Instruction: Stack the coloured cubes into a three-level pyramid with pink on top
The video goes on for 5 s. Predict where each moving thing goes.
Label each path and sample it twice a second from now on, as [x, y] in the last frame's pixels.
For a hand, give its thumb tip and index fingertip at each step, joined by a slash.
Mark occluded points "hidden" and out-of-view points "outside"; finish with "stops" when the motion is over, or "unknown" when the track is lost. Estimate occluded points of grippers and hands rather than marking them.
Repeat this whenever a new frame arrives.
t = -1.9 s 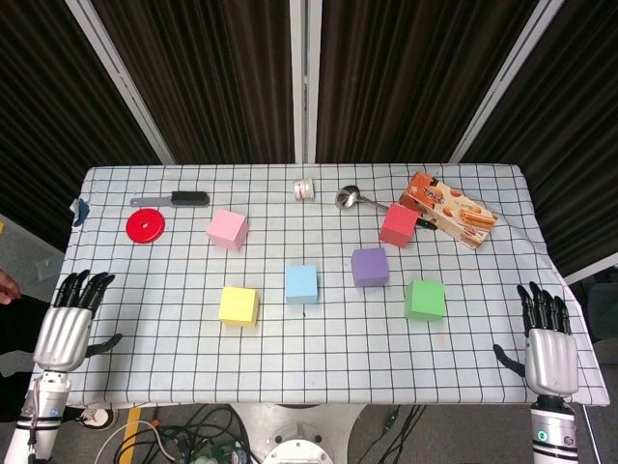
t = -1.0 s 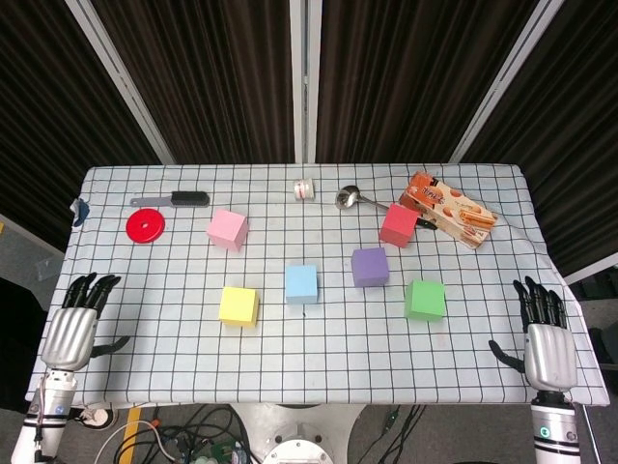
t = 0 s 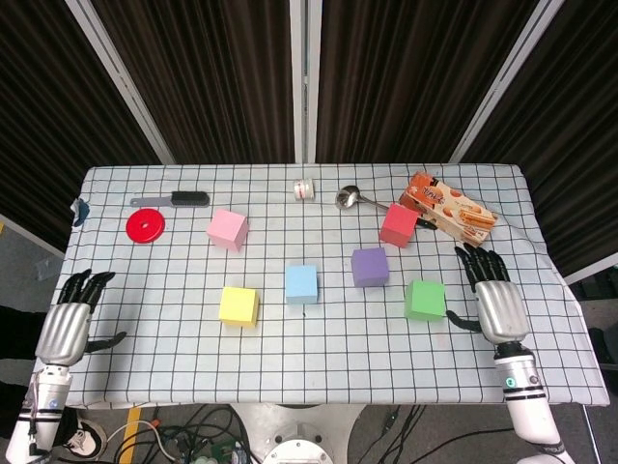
purple cube: [370, 267] [370, 267] [370, 267] [369, 266] [361, 270] [343, 280] [339, 281] [334, 282] stops
left robot hand: [126, 334]/[114, 274] [117, 335]/[103, 276] [117, 338]/[103, 279] [116, 340]/[103, 281] [116, 341]/[103, 283] [115, 342]/[101, 285] stops
right robot hand: [447, 311]/[456, 247] [408, 297]/[403, 234] [388, 290]/[378, 232] [373, 282]/[361, 227] [363, 284]/[349, 228] [347, 294]/[331, 239] [343, 295]/[327, 240] [337, 295]/[321, 240] [335, 295]/[318, 240] stops

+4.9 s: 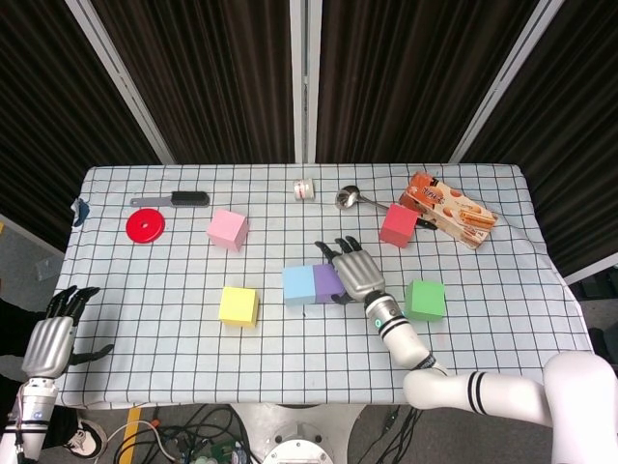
yellow cube: [238, 306] [238, 306] [238, 306] [238, 306] [238, 306] [240, 304] [245, 297] [252, 291] [260, 290] [261, 288] [266, 288]
left robot hand: [113, 345]/[99, 288] [114, 345]/[100, 288] [131, 341]/[119, 284] [184, 333]/[186, 276] [218, 328]/[226, 272] [231, 321]/[236, 270] [238, 311]/[239, 265] [246, 305]/[245, 259] [254, 304]/[254, 259] [256, 303]/[255, 257] [261, 303]/[260, 257]
right robot hand: [332, 296]/[316, 243] [334, 296]/[317, 239] [357, 283]/[348, 219] [411, 277]/[420, 207] [440, 275]/[457, 203] [448, 272]/[468, 202] [453, 271]/[474, 201] [454, 271]/[475, 201] [457, 271]/[479, 202] stops

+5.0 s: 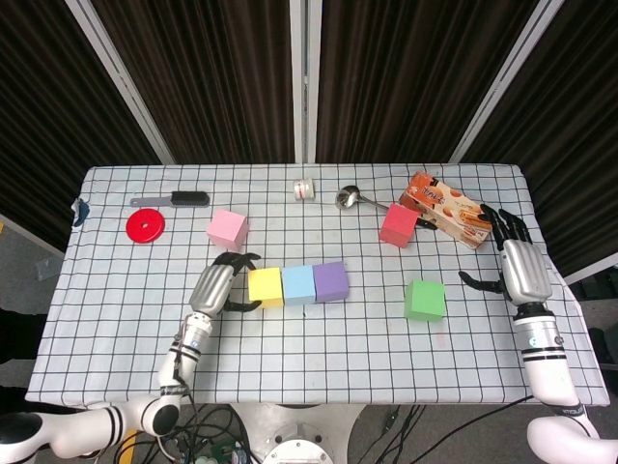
green cube: [425, 301] [425, 301] [425, 301] [425, 301] [425, 301] [425, 301] [424, 299] [416, 274] [363, 263] [312, 273] [294, 272]
left robot hand: [261, 303]/[260, 257] [263, 303]/[262, 257] [265, 304]/[265, 257] [262, 310]/[262, 258] [216, 316]/[214, 260] [151, 312]/[138, 256] [138, 314]/[123, 258] [132, 314]/[115, 259] [125, 314]/[106, 259] [121, 314]/[99, 260] [117, 315]/[95, 261]
right robot hand: [460, 273]/[481, 205] [459, 273]/[479, 206] [460, 276]/[480, 208] [460, 277]/[479, 209] [460, 287]/[475, 221] [439, 316]/[446, 252] [427, 313]/[432, 253] [418, 289]/[420, 225] [368, 280]/[354, 214] [317, 287]/[291, 226] [296, 286]/[273, 224]

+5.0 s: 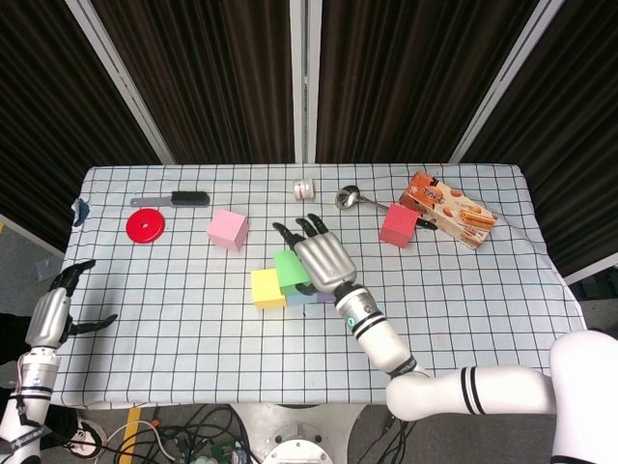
green cube: [294, 272] [284, 276] stops
right robot hand: [296, 286]/[273, 224] [287, 289]/[265, 229] [282, 291]/[262, 230] [281, 292]/[262, 231] [281, 292]/[263, 231] [282, 291]/[264, 231] [285, 291]/[265, 232] [306, 283]/[288, 222] [373, 247]/[374, 183] [395, 241]/[402, 185] [392, 240]/[400, 188]

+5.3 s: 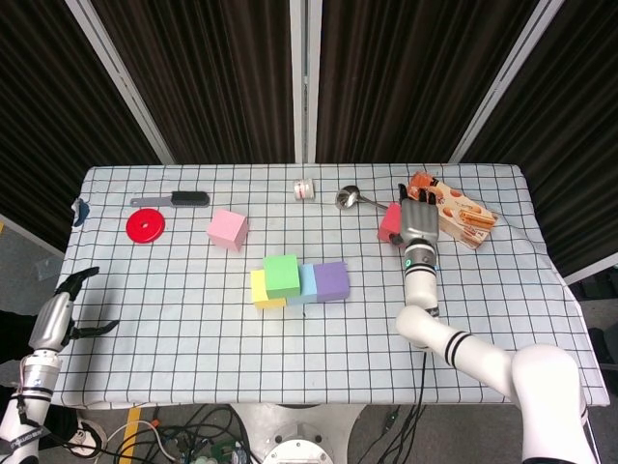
red cube: [396, 224] [381, 224] [361, 251] [343, 266] [330, 271] [320, 272] [315, 273] stops
right robot hand: [391, 236]/[400, 185] [379, 238]/[380, 182] [363, 266]/[342, 208] [346, 282]/[324, 225] [332, 286]/[311, 229] [322, 288]/[301, 231] [317, 289]/[296, 232] [315, 289]/[295, 233] [314, 289]/[294, 234] [316, 290]/[296, 234] [318, 288]/[299, 228]

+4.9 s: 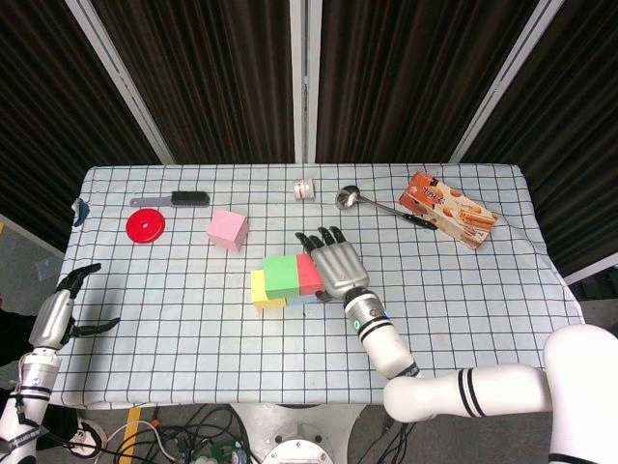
pink cube: [228, 230] [228, 230] [228, 230] [228, 230] [228, 230] [228, 230] [228, 229] [229, 228] [212, 216] [217, 221] [240, 219]
left robot hand: [120, 319]/[100, 265] [120, 317]/[101, 263] [118, 316]/[97, 262] [127, 288]/[110, 232] [168, 258]/[168, 202] [202, 249]/[216, 196] [212, 244]/[230, 197] [216, 236]/[230, 196] [198, 226]/[207, 183] [202, 234]/[208, 185] [225, 235]/[230, 183]
right robot hand: [317, 292]/[296, 234] [324, 270]/[310, 205] [314, 244]/[306, 177] [312, 240]/[304, 171] [333, 253]/[324, 183] [352, 259]/[343, 188] [363, 258]/[355, 187] [371, 257]/[367, 185] [392, 251]/[397, 176] [432, 258]/[444, 201] [467, 268]/[485, 218]

